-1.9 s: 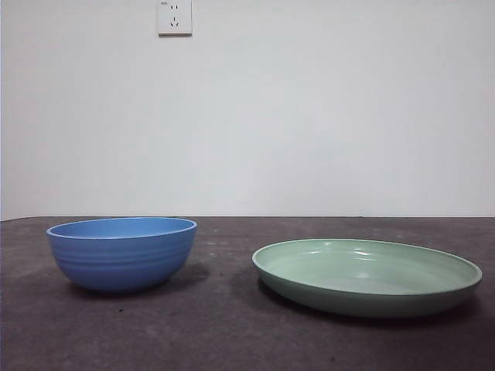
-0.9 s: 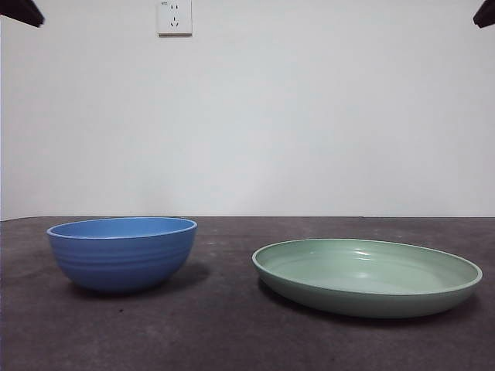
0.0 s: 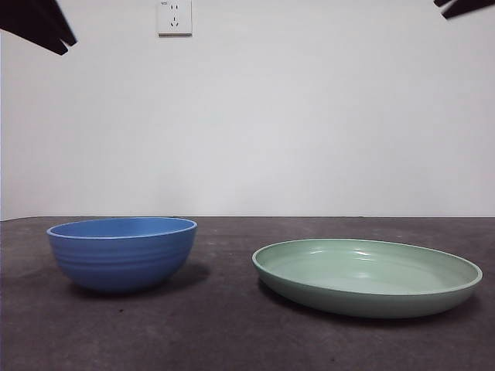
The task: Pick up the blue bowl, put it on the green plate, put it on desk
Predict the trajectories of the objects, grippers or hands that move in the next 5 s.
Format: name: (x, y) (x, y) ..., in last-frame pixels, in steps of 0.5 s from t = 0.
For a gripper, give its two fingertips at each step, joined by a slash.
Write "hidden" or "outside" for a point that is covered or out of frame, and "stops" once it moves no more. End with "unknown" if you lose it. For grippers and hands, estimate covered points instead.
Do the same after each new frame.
blue bowl: (121, 254) (121, 254) (121, 254) (121, 254) (121, 254) (119, 236) (201, 156) (338, 175) (366, 235) (369, 253) (368, 254)
left gripper: (64, 53)/(74, 43) (52, 69)/(108, 12) (47, 106)/(111, 52) (36, 207)/(109, 166) (52, 264)/(108, 235) (53, 237)/(67, 232) (144, 159)/(152, 155) (276, 184)/(283, 180) (297, 226)/(308, 222) (291, 226)/(317, 219) (261, 166)/(333, 139)
right gripper: (436, 4)/(445, 16) (430, 0)/(473, 53) (431, 0)/(476, 56) (435, 0)/(479, 59) (435, 0)/(480, 60) (448, 0)/(492, 62) outside outside outside outside outside

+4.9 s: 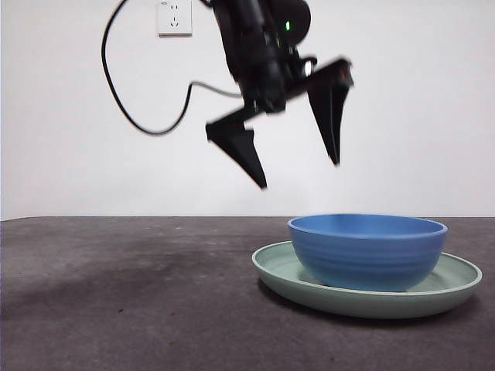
blue bowl: (368, 254) (369, 254) (369, 254) (369, 254) (369, 254) (369, 254) (357, 254) (354, 254) (337, 247) (291, 230) (190, 207)
green plate: (367, 277) (367, 277) (367, 277) (367, 277) (367, 277) (367, 277) (367, 277) (366, 279) (349, 272) (304, 255) (199, 234)
left gripper: (265, 188)/(337, 165) (251, 100)/(321, 61) outside outside outside outside outside outside outside outside outside
right gripper: outside outside outside outside outside (456, 237)/(493, 259) (428, 250)/(488, 279) (434, 273)/(452, 275) (422, 264)/(434, 263) (381, 243)/(392, 241) (291, 226)/(302, 226)

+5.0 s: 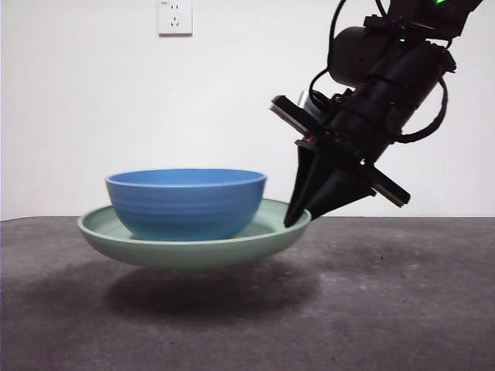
blue bowl: (186, 206) (170, 249) (178, 255) stops
green plate: (194, 233) (181, 274) (187, 281) stops
right gripper: (288, 226)/(298, 226) (278, 261)/(289, 260) (281, 271)/(299, 275) (297, 201)/(349, 220) outside outside outside outside outside outside outside

